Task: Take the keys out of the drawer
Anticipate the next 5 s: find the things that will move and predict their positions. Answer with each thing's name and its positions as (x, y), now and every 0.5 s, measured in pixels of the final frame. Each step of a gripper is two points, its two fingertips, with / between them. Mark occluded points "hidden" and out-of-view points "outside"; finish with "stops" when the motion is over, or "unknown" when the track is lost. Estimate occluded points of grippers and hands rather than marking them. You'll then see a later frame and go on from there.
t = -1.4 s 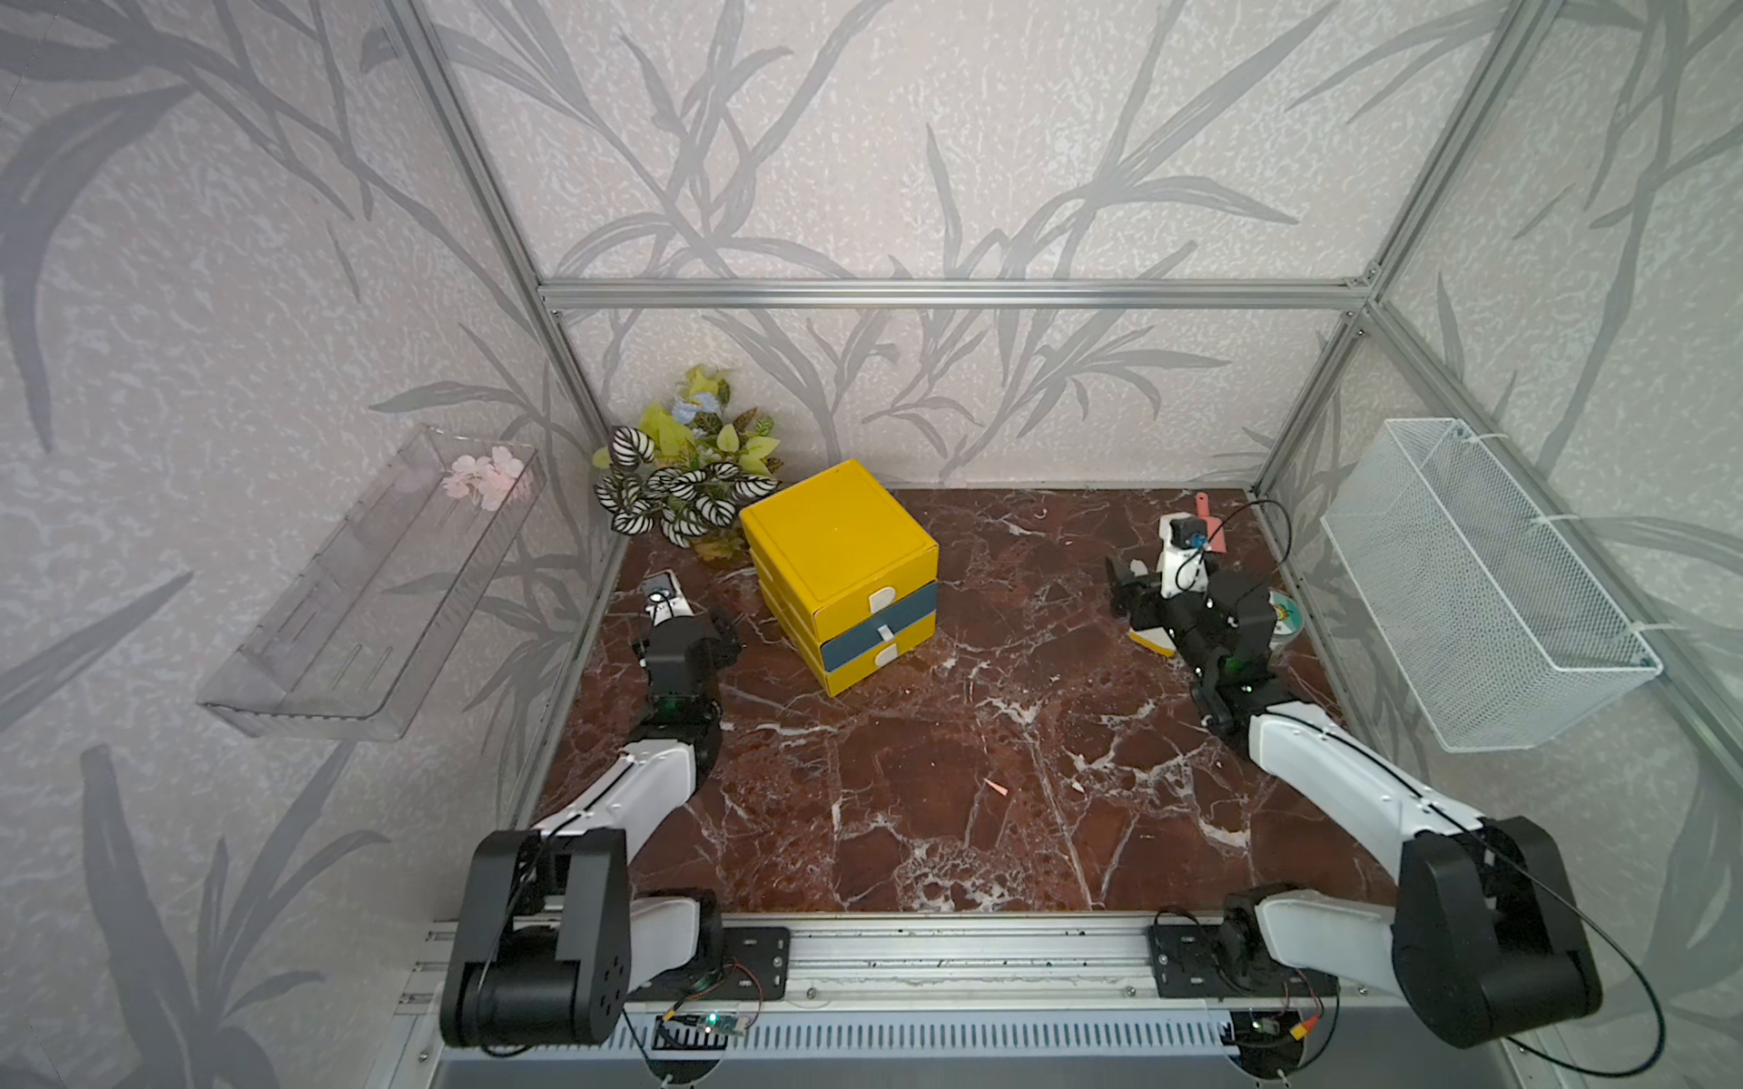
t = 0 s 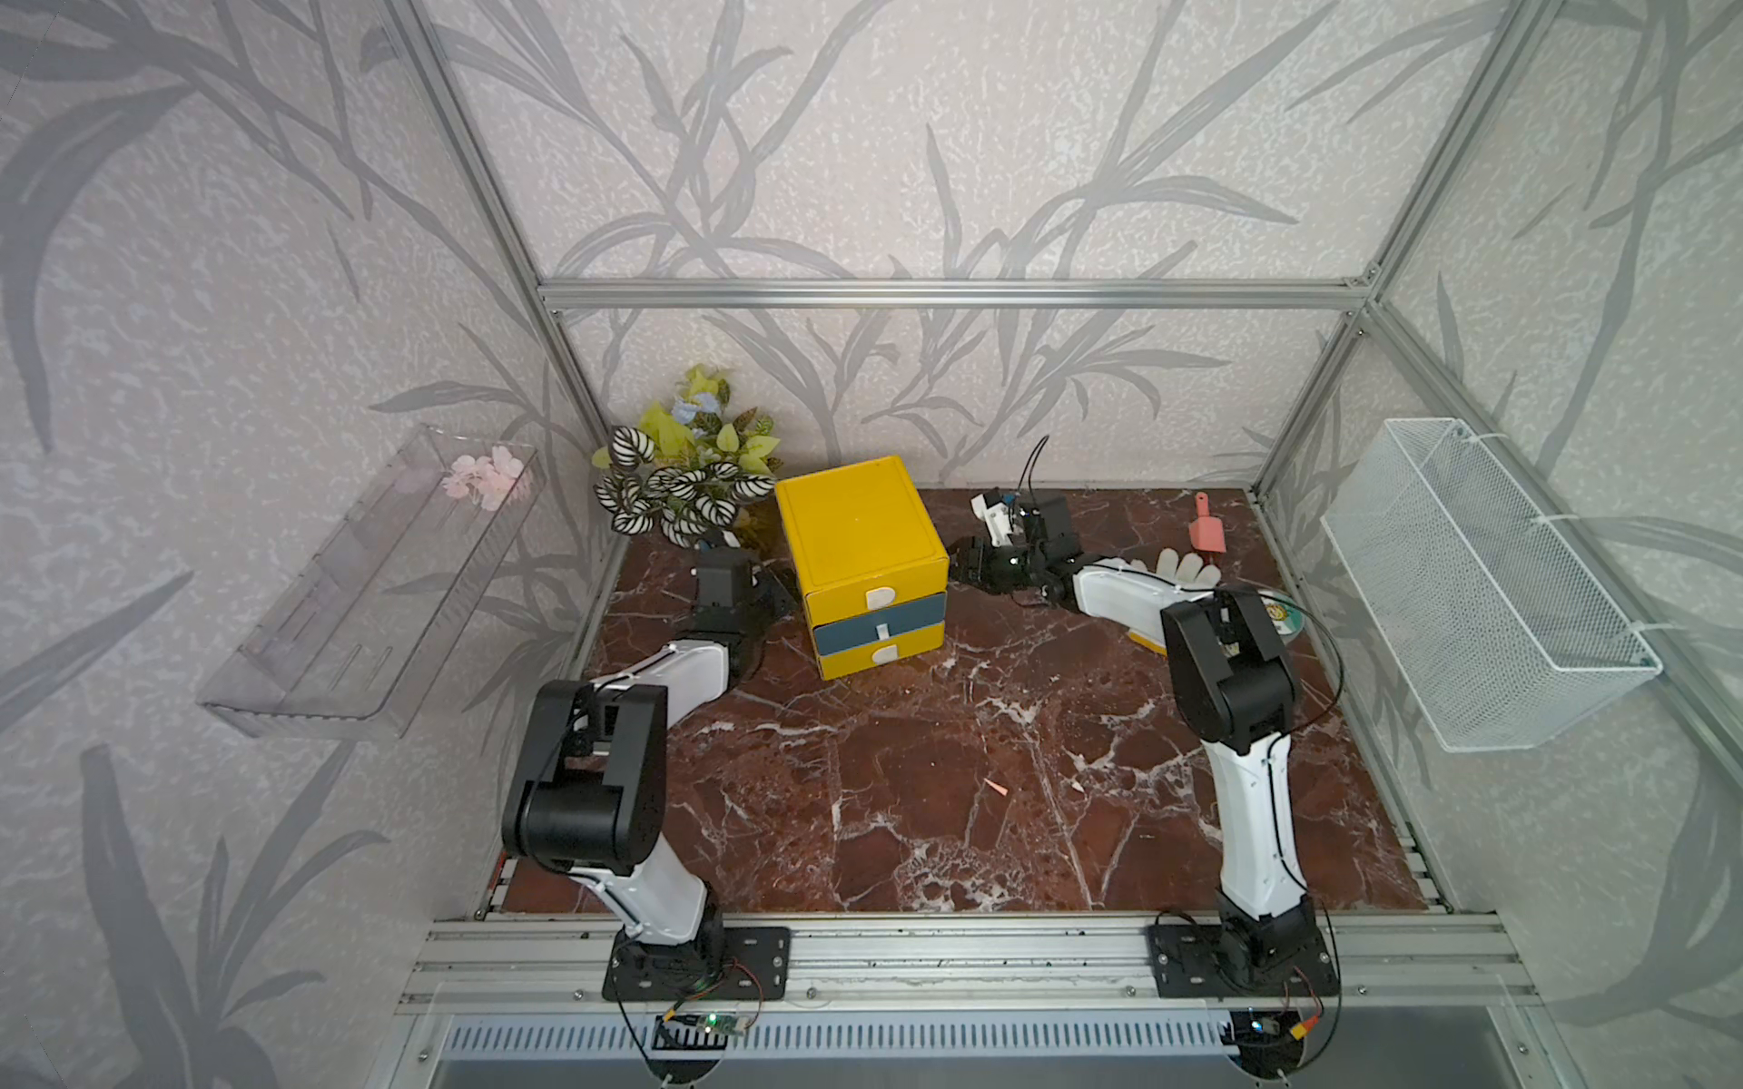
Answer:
yellow drawer cabinet: (863, 564) (904, 577) (924, 597) stops
yellow drawer with white handle: (861, 544) (904, 560) (924, 580) (926, 593) stops
robot's left gripper: (774, 589)/(796, 574) (813, 594)/(836, 582) (837, 607)/(861, 597) (819, 609)/(846, 598) (772, 599)/(809, 589) (874, 653)/(917, 664) (896, 665)/(935, 676) (898, 661)/(936, 668) (899, 656)/(933, 660) stops
robot's right gripper: (926, 563)/(946, 572) (969, 590)/(990, 600) (998, 622)/(1022, 633) (990, 662)/(1017, 670) (1029, 615)/(1070, 617) (1008, 553)/(1053, 555) (989, 583)/(1034, 583) (992, 582)/(1038, 583) (986, 592)/(1030, 593) stops

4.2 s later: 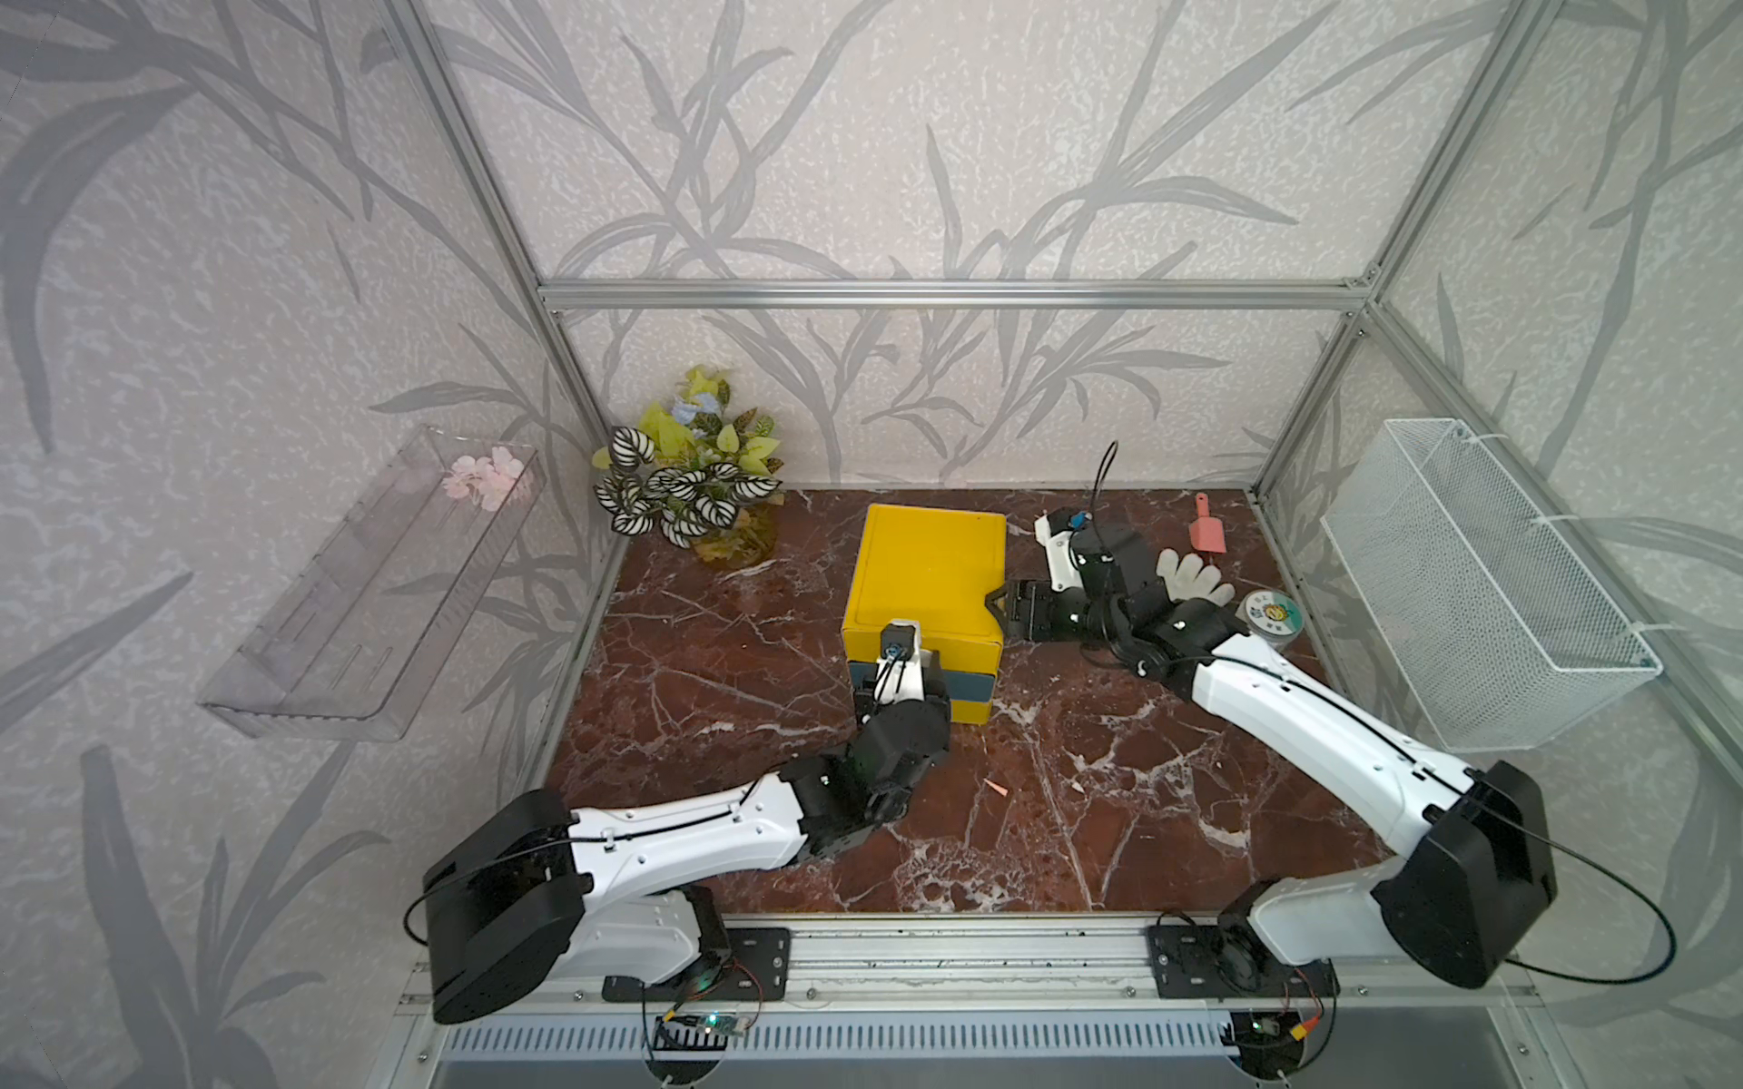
yellow drawer with white handle: (926, 596) (926, 596) (924, 604) (923, 615) (920, 640) (919, 653) (918, 667) stops
robot's left gripper: (902, 652)/(936, 655) (905, 650)/(936, 652) (908, 656)/(937, 657) (902, 674)/(932, 676) (898, 702)/(929, 704) (895, 720)/(926, 722) (896, 736)/(929, 739) (896, 753)/(929, 757) (883, 750)/(929, 755) (888, 738)/(931, 740) (890, 734)/(929, 736)

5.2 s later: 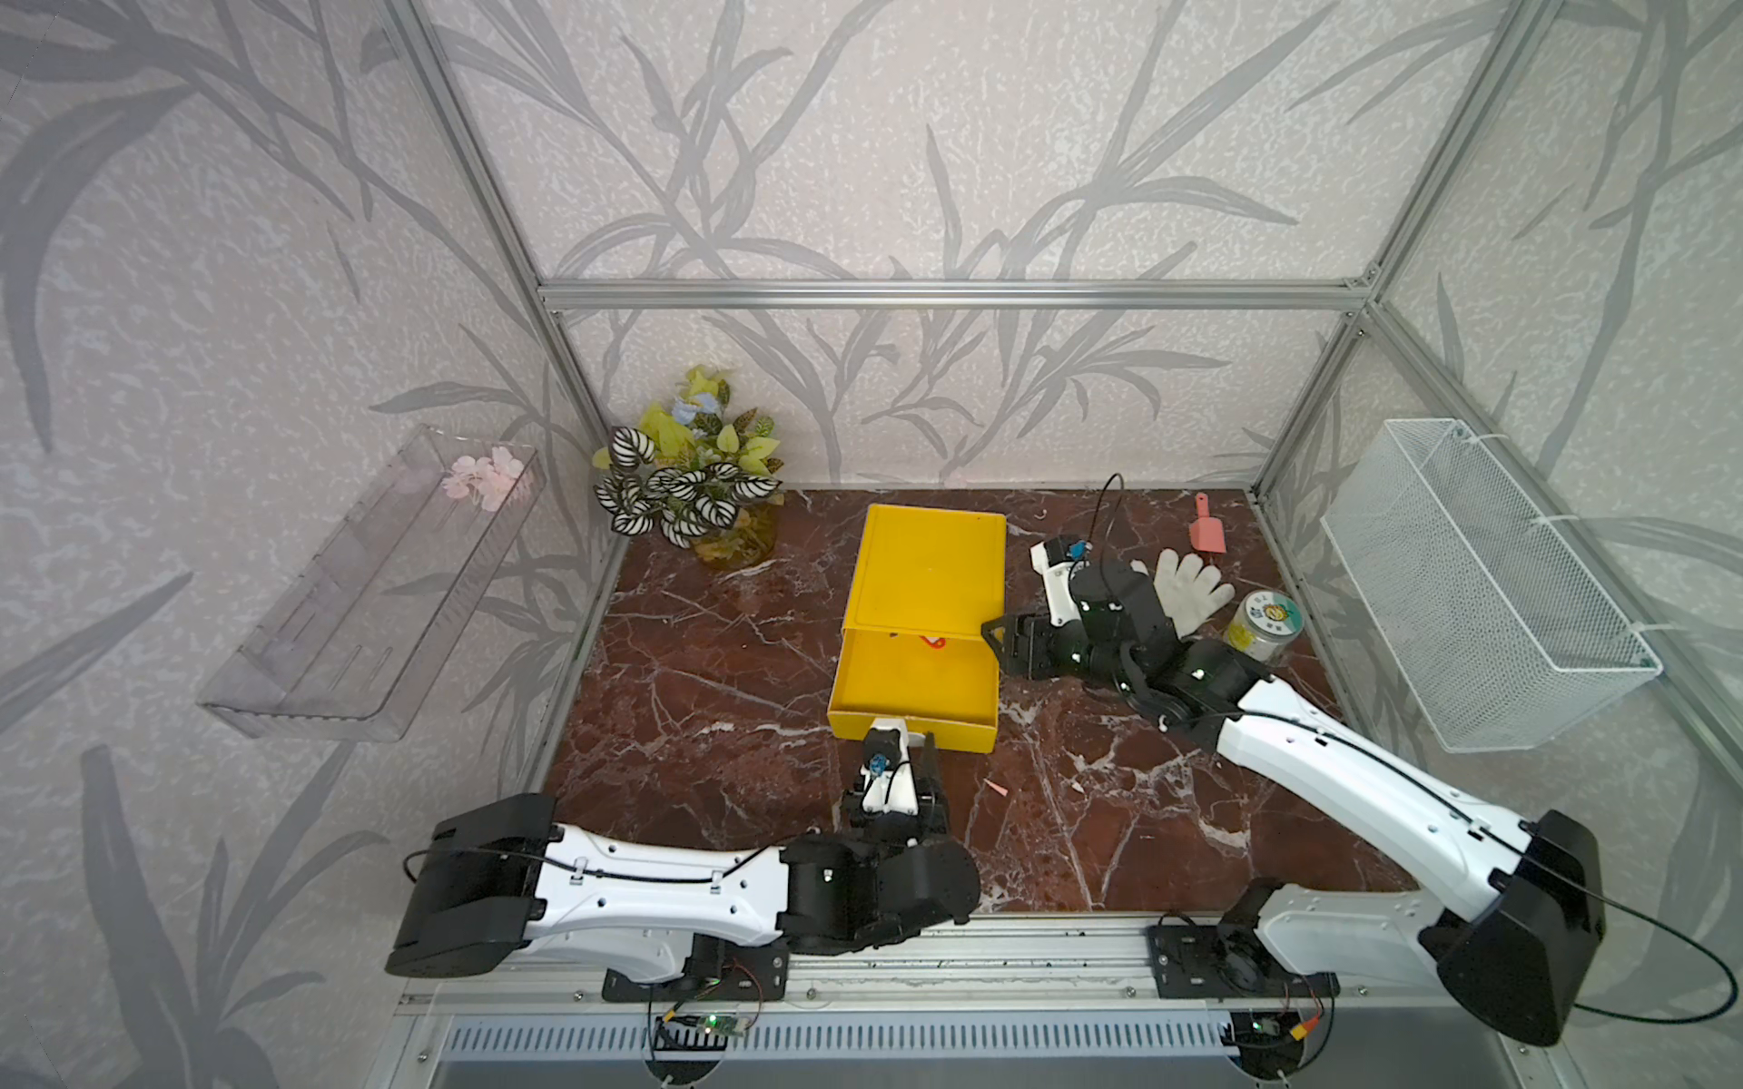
robot's left gripper: (894, 734)/(928, 736) (892, 739)/(922, 741) (894, 752)/(924, 756) (893, 764)/(922, 769) (892, 769)/(923, 774) (885, 770)/(933, 778) (874, 766)/(918, 776) (747, 663)/(786, 662) (744, 609)/(781, 605) (768, 593)/(797, 583) (781, 587)/(805, 575)
robot's right gripper: (983, 629)/(1027, 624) (982, 628)/(1026, 624) (983, 629)/(1027, 625) (983, 629)/(1027, 625) (983, 629)/(1027, 625) (984, 629)/(1028, 625) (1002, 621)/(1045, 614) (938, 671)/(978, 649) (924, 691)/(964, 676) (924, 677)/(959, 669) (926, 666)/(959, 663)

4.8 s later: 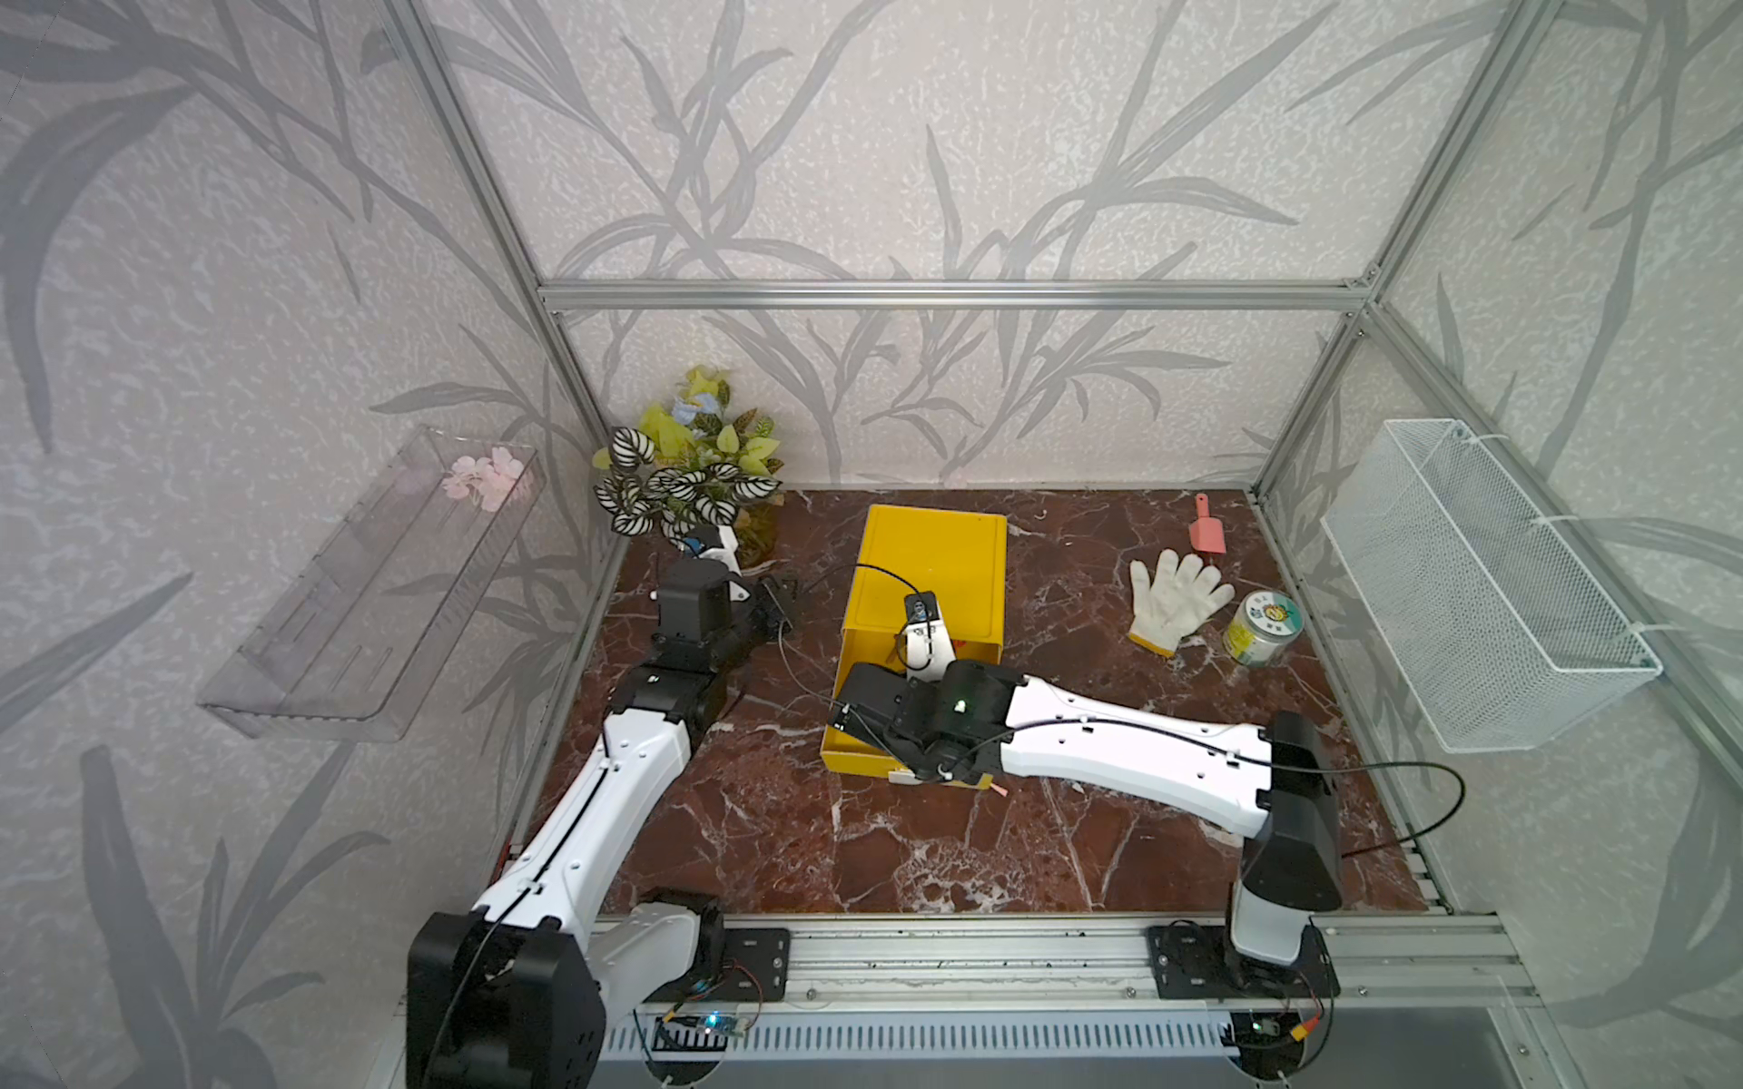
robot's left gripper: (775, 590)/(800, 578) (790, 593)/(813, 581) (796, 597)/(819, 584) (797, 597)/(820, 584) (798, 600)/(821, 587) (798, 601)/(821, 589) (797, 602)/(820, 589) (797, 602)/(820, 589) (797, 604)/(820, 592) (779, 585)/(807, 579) (857, 622)/(886, 628)
robot's right gripper: (924, 673)/(957, 669) (933, 656)/(966, 656) (935, 653)/(963, 655) (946, 648)/(968, 651) (945, 647)/(960, 649) (951, 646)/(954, 647) (948, 653)/(951, 653) (958, 648)/(961, 648) (950, 638)/(953, 638) (1012, 639)/(1015, 638) (1113, 693)/(1116, 693)

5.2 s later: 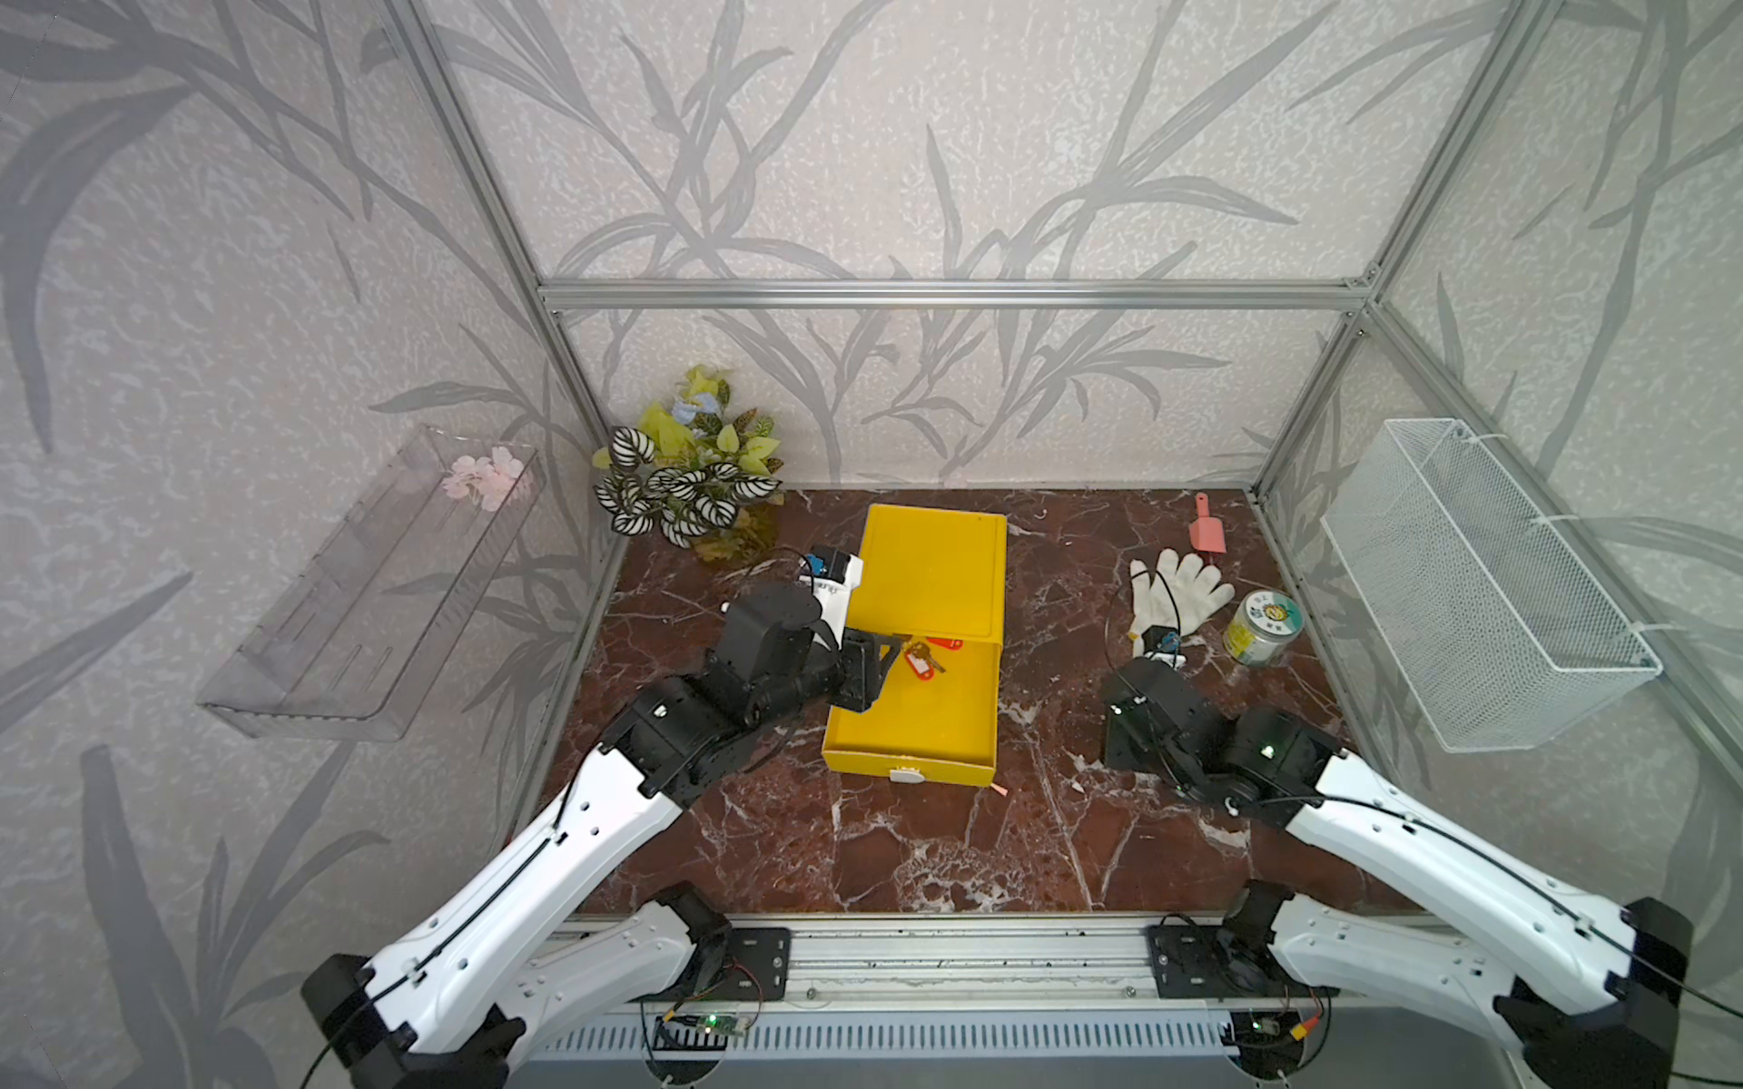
robot's right gripper: (1120, 722)/(1123, 723) (1083, 750)/(1086, 750) (1075, 735)/(1104, 743) (1061, 622)/(1091, 629) (1008, 591)/(1043, 596) (994, 591)/(1028, 594) (992, 598)/(1024, 601) stops

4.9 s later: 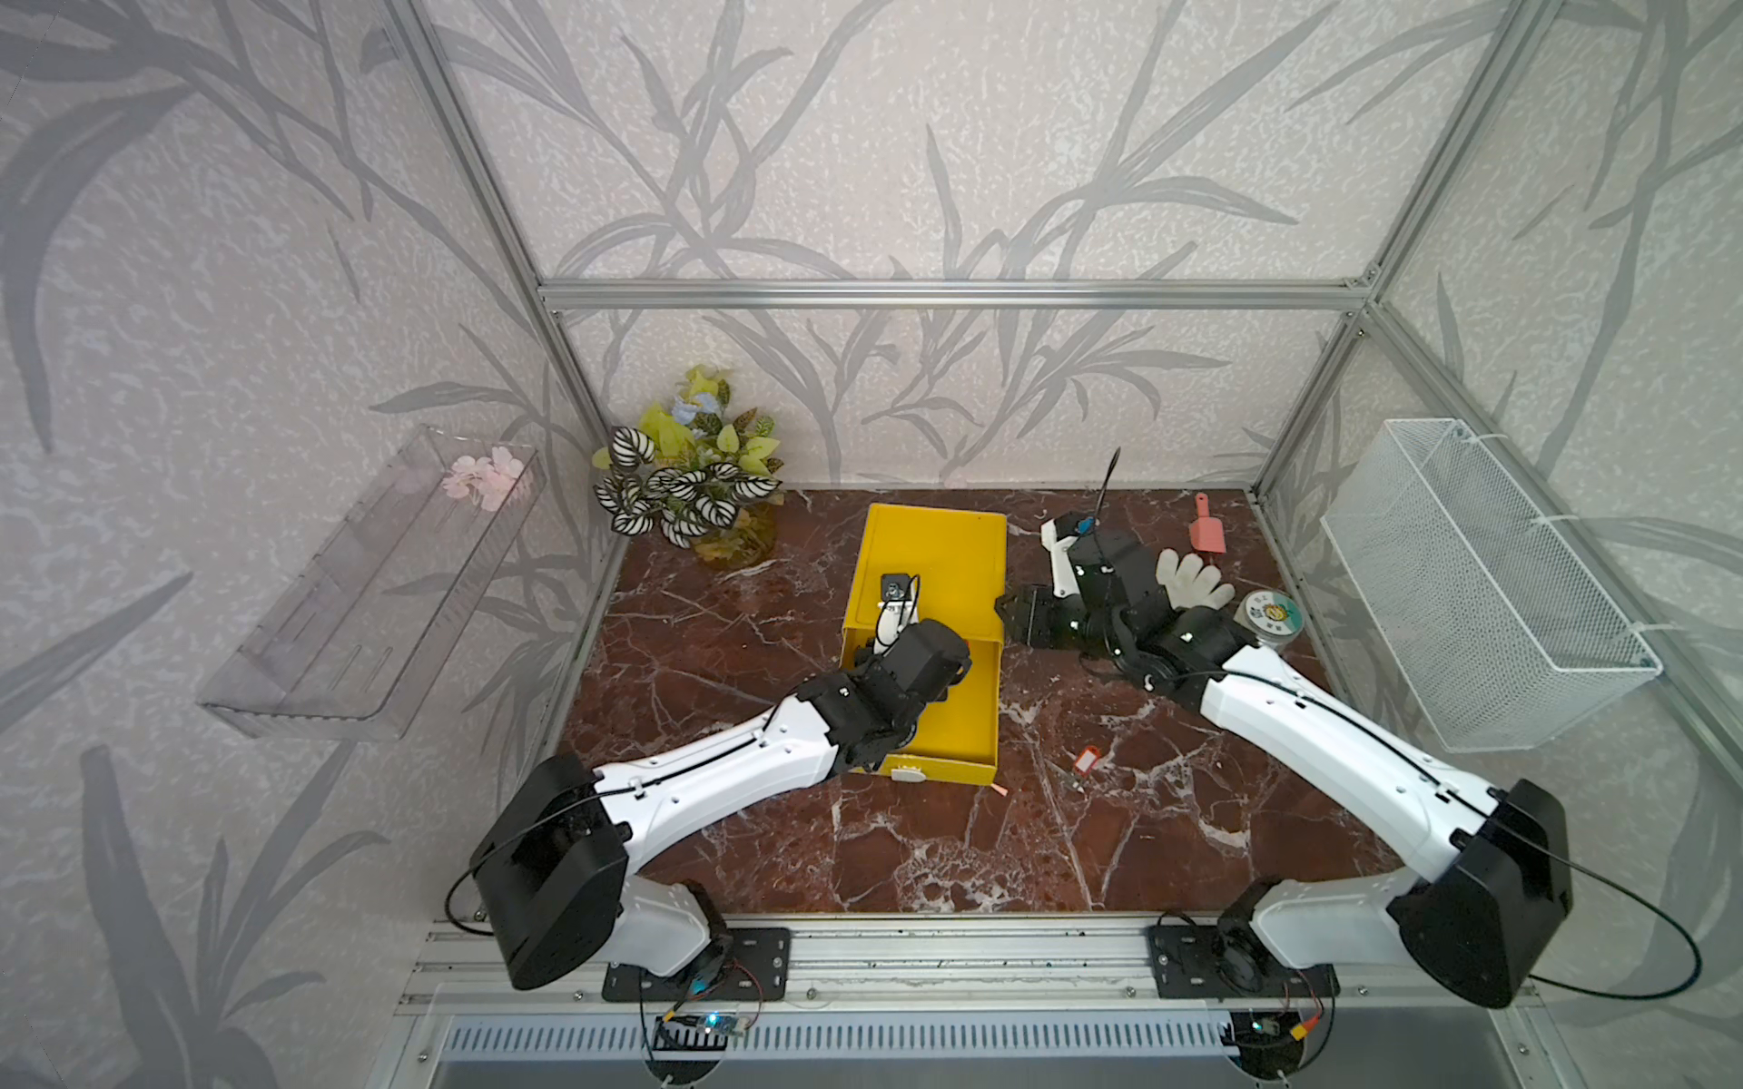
robot's left gripper: (895, 640)/(922, 639) (899, 638)/(910, 637) (886, 638)/(907, 637) (898, 637)/(916, 637) (898, 632)/(902, 632) (892, 635)/(913, 634) (901, 635)/(916, 635) (900, 639)/(912, 639) (904, 639)/(905, 639) (902, 628)/(903, 628) (894, 617)/(895, 617)

